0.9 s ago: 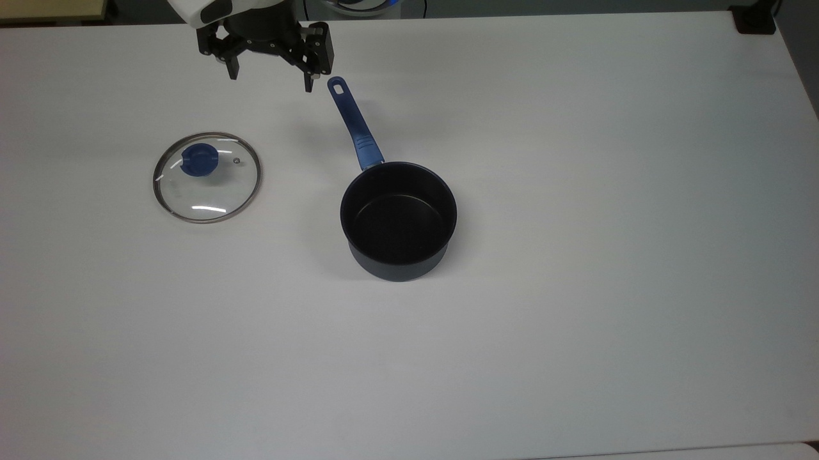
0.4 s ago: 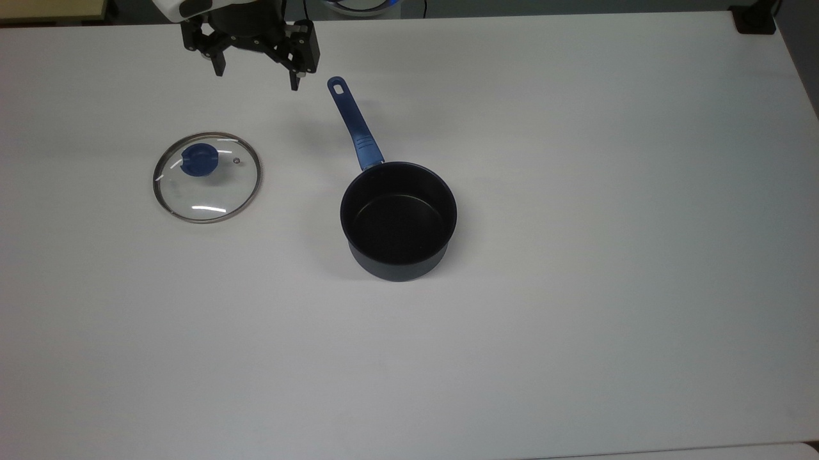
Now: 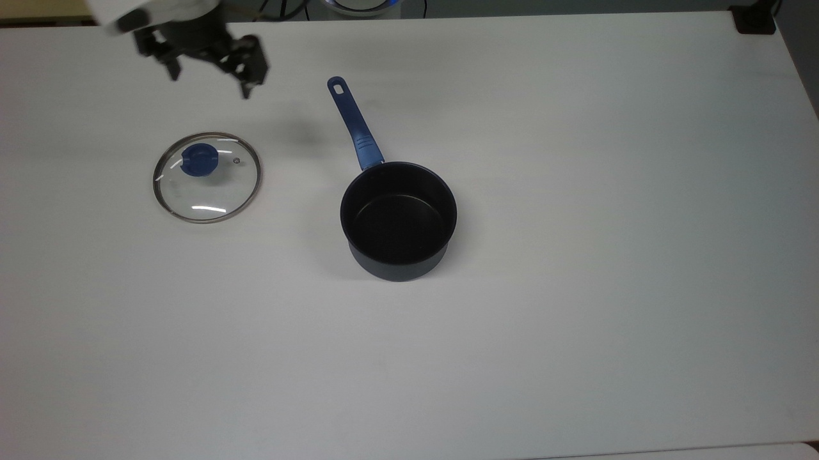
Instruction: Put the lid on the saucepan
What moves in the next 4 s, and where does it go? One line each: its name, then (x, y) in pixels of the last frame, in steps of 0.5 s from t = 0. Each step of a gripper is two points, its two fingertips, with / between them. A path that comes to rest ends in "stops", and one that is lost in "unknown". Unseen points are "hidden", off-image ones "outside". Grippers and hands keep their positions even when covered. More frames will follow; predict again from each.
glass lid with blue knob: (207, 176) (207, 176) (207, 176) (206, 175) (232, 172) (354, 206) (384, 212) (402, 215) (403, 215)
gripper: (181, 75)/(245, 92) (153, 120)/(213, 127) (175, 166)/(222, 170) (181, 166)/(216, 169) (198, 158)/(238, 163) (340, 194)/(378, 201) (371, 202)/(408, 209) (380, 202)/(425, 208) (342, 158)/(409, 167)

